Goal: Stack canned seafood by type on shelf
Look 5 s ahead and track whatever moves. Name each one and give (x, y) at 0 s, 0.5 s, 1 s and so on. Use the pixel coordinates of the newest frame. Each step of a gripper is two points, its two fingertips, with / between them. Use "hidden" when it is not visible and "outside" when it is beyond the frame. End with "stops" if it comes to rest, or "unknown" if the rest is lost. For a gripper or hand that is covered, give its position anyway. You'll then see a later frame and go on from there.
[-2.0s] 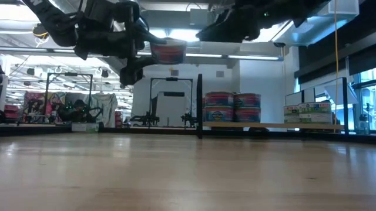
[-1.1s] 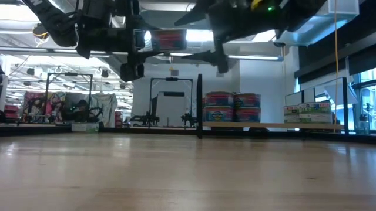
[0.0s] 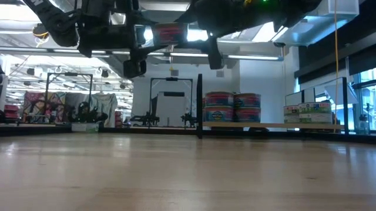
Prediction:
pink and blue seafood can: (170, 34) (173, 28) (188, 24) (219, 30) (238, 56) (258, 82) (277, 108) (275, 111) (273, 114) stops
robot's left gripper: (167, 46)/(166, 29) (167, 39)/(164, 18) (161, 30)/(157, 10) (153, 35)/(149, 16) (151, 52)/(149, 35) (151, 53)/(148, 36) (151, 53)/(149, 36) (151, 53)/(149, 36) (151, 53)/(149, 36) (151, 53)/(149, 36) (152, 43)/(145, 24)
robot's right gripper: (175, 32)/(172, 14) (180, 30)/(178, 13) (191, 24)/(190, 8) (217, 28)/(219, 16) (258, 59)/(260, 51) (274, 83)/(275, 77) (273, 102)/(274, 97) (269, 109)/(271, 103) (267, 111)/(270, 101) (273, 98)/(276, 92) (290, 54)/(285, 65)

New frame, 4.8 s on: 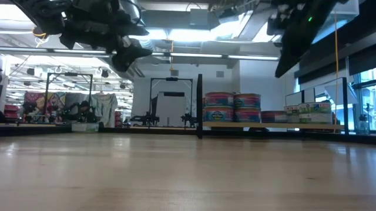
pink and blue seafood can: hidden hidden hidden hidden hidden hidden (317, 138) (282, 136) (253, 134) stops
robot's left gripper: (152, 52)/(149, 35) (151, 34)/(141, 14) (147, 51)/(133, 31) (150, 54)/(137, 34) (150, 55)/(137, 35) (150, 55)/(137, 35) (154, 58)/(145, 42) (163, 68)/(161, 58) (197, 84)/(200, 79) (233, 105)/(240, 102) (235, 119)/(239, 118)
robot's right gripper: (275, 70)/(275, 72) (335, 34)/(326, 59) outside outside outside outside (324, 119)/(333, 124) (255, 114)/(260, 116) (271, 92)/(270, 93) (319, 120)/(313, 119) (318, 124)/(312, 123)

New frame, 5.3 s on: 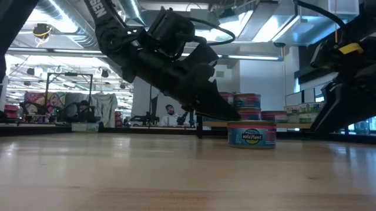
pink and blue seafood can: (252, 134) (252, 134) (248, 131) (246, 130) (246, 130) (246, 130) (246, 130) (246, 130) (246, 130) (245, 129) (244, 125)
robot's left gripper: (230, 125)/(234, 125) (231, 126)/(234, 126) (223, 124)/(226, 124) (224, 124)/(227, 123) stops
robot's right gripper: (318, 123)/(312, 122) (312, 116)/(304, 114) (300, 105)/(286, 96) (283, 120)/(264, 96) (277, 123)/(256, 97) (276, 122)/(255, 95) (281, 126)/(254, 95) (286, 130)/(254, 95) (273, 130)/(246, 98) (262, 139)/(237, 106) (254, 132)/(236, 109)

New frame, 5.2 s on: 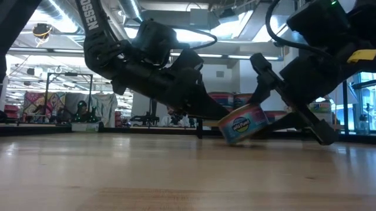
pink and blue seafood can: (243, 124) (253, 109) (264, 94) (274, 80) (276, 97) (275, 101) (275, 101) (274, 101) (273, 104) stops
robot's left gripper: (225, 120)/(228, 120) (202, 97)/(203, 95) (156, 66)/(154, 60) (154, 66)/(152, 61) (154, 66)/(152, 62) (154, 66)/(152, 62) (154, 67)/(152, 63) (153, 68)/(151, 63) (152, 70)/(150, 66) (149, 79)/(150, 78) (113, 98)/(119, 100)
robot's right gripper: (250, 125)/(237, 108) (244, 95)/(239, 82) (258, 53)/(257, 44) (272, 77)/(272, 70) (273, 97)/(274, 90) (273, 101)/(273, 94) (272, 103)/(273, 94) (270, 98)/(271, 90) (272, 100)/(272, 93) (261, 69)/(262, 71) (242, 69)/(238, 75)

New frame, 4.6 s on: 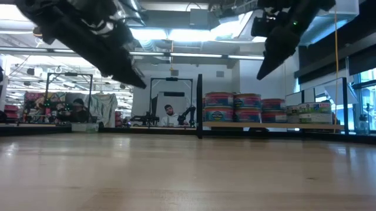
green and white seafood can: (85, 127) (85, 127) (85, 127) (85, 127) (85, 127) (85, 127) (85, 127) (85, 127) (85, 127) (99, 129) (117, 131)
robot's left gripper: (144, 84)/(147, 85) (105, 101)/(112, 103) (91, 111)/(98, 115) (92, 116)/(98, 120) (93, 122)/(95, 125) (91, 131)/(92, 132) (95, 132)/(95, 133) (107, 123)/(108, 123) (85, 112)/(89, 118) (93, 117)/(95, 123) (116, 121)/(118, 125)
robot's right gripper: (259, 69)/(258, 72) (242, 76)/(239, 81) (238, 104)/(238, 104) stops

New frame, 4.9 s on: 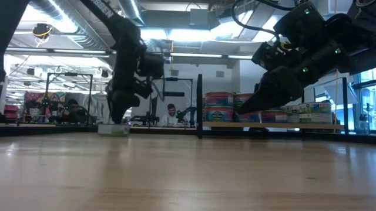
green and white seafood can: (113, 130) (133, 133) (188, 138) (192, 138) (196, 139) (200, 139) stops
robot's left gripper: (113, 120)/(115, 125) (132, 123)/(133, 127) (184, 128)/(187, 129) (190, 90)/(189, 88) (182, 108)/(181, 107) (180, 119)/(178, 120) (180, 122)/(177, 123) (186, 119)/(184, 119) (179, 133)/(176, 135) (178, 134)/(175, 136) (176, 135)/(174, 136)
robot's right gripper: (236, 102)/(235, 103) (236, 102)/(236, 103) (235, 99)/(234, 102) (230, 85)/(228, 92) (223, 74)/(223, 83) (218, 84)/(218, 92) (218, 85)/(218, 93) (217, 84)/(217, 93) (228, 81)/(220, 91) (244, 97)/(225, 86) (229, 130)/(208, 106)

